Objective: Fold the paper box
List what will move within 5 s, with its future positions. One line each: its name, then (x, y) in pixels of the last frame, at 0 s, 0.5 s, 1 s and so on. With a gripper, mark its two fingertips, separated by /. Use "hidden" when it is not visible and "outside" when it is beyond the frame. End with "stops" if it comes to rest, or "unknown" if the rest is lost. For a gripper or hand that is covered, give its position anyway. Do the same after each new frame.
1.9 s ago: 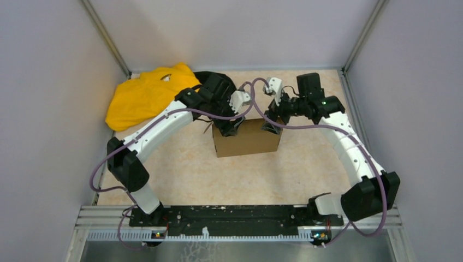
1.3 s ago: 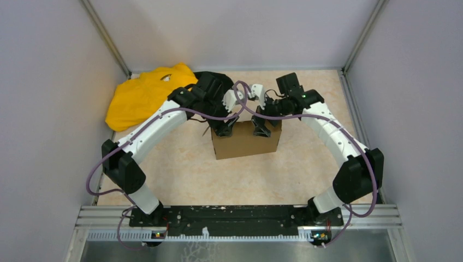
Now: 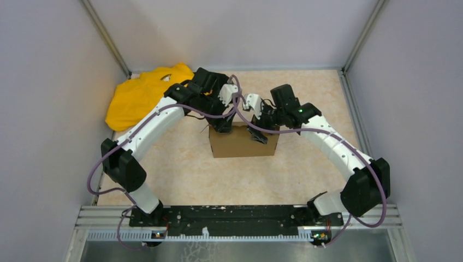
robot's left gripper: (223, 120)/(232, 132) (214, 116)/(227, 127) (203, 120)/(210, 122) (195, 129)/(211, 133) (196, 125)/(213, 130) (189, 113)/(207, 116) (186, 118)/(204, 120) (187, 119)/(204, 121) (187, 120)/(204, 122) (187, 121)/(204, 124) (189, 126)/(205, 129)
robot's right gripper: (251, 139)/(257, 121) (251, 138)/(257, 121) (251, 144)/(257, 126) (249, 144)/(256, 126) (245, 131)/(255, 113) (243, 117)/(255, 97) (244, 133)/(248, 110) (239, 145)/(240, 123) (240, 142)/(243, 120) (242, 142)/(244, 123) (244, 140)/(246, 127)

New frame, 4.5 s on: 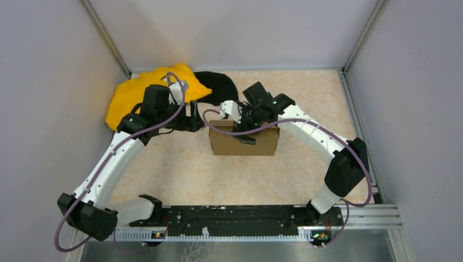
robot's left gripper: (187, 121)/(204, 124) (189, 126)/(205, 129) (192, 128)/(205, 132) (191, 129)/(206, 134) (199, 129)/(208, 134) (204, 128)/(212, 133) (206, 129)/(211, 131) (207, 125)/(212, 128) (210, 121)/(215, 124) stops
robot's right gripper: (242, 142)/(244, 123) (244, 140)/(246, 127) (245, 141)/(247, 127) stops

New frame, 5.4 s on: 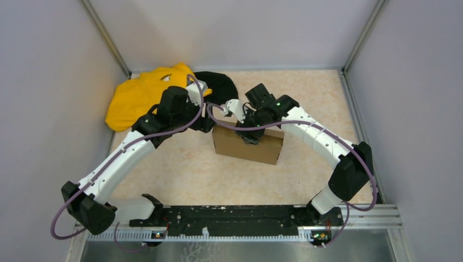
robot's left gripper: (202, 116)/(216, 122) (198, 126)/(210, 132) (202, 130)/(208, 133) (205, 130)/(209, 132) (203, 127)/(211, 132) (205, 124)/(211, 128) (209, 123)/(212, 125) (213, 122)/(215, 123) stops
robot's right gripper: (246, 142)/(250, 129) (246, 143)/(249, 130) (245, 143)/(249, 130) (246, 143)/(249, 131) (245, 144)/(249, 131) (245, 144)/(249, 131) (246, 144)/(250, 131) (246, 143)/(250, 131) (245, 144)/(250, 130) (241, 145)/(249, 126) (242, 137)/(252, 117)

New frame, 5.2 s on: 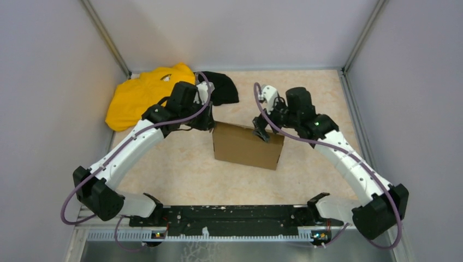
brown cardboard box: (248, 145) (245, 145) (243, 144) stops
robot's left gripper: (213, 124)/(215, 125) (208, 126)/(211, 127) (206, 123)/(209, 124) (205, 121)/(209, 122) (202, 120)/(208, 122) (197, 118)/(210, 124) (198, 120)/(206, 125) (201, 119)/(205, 122) (205, 120)/(207, 121) stops
robot's right gripper: (252, 131)/(265, 113) (256, 144)/(267, 126) (256, 149)/(266, 130) (255, 151)/(266, 134) (258, 150)/(266, 138) (257, 151)/(264, 139) (257, 152)/(263, 140) (256, 151)/(263, 140) (256, 151)/(262, 140) (255, 152)/(261, 140) (254, 156)/(262, 141)

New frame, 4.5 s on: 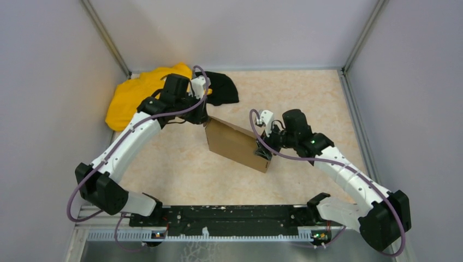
robot's left gripper: (207, 118)/(209, 119) (208, 119)/(210, 120) (208, 120)/(210, 121) (208, 120)/(210, 120) (208, 120)/(210, 120) (208, 120)/(210, 120) (208, 120)/(210, 121) (207, 122)/(211, 124) (198, 117)/(213, 122) (193, 116)/(210, 122) (187, 114)/(204, 119)
robot's right gripper: (255, 152)/(261, 140) (254, 156)/(262, 141) (252, 144)/(262, 129) (252, 144)/(259, 133) (253, 142)/(258, 133) (253, 141)/(256, 135) (253, 140)/(256, 135) (248, 146)/(260, 128) (249, 148)/(260, 128) (250, 156)/(259, 137) (252, 156)/(259, 141)

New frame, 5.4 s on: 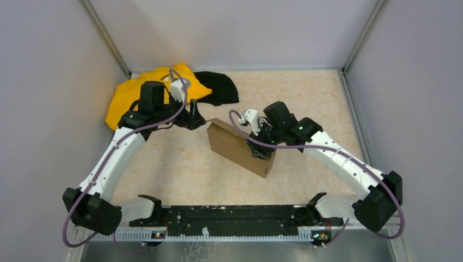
brown cardboard box: (241, 148) (239, 156) (242, 160) (243, 162) (242, 163) (241, 162) (239, 160) stops
robot's left gripper: (192, 116)/(205, 121) (184, 119)/(200, 127) (192, 137)/(205, 144) (195, 137)/(203, 142) (198, 140)/(206, 145) (200, 137)/(207, 141) (202, 135)/(206, 137) stops
robot's right gripper: (253, 154)/(259, 142) (255, 160)/(259, 147) (259, 165)/(261, 152) (260, 167)/(263, 154) (259, 167)/(263, 154) (258, 167)/(261, 154) (254, 164)/(258, 152) stops

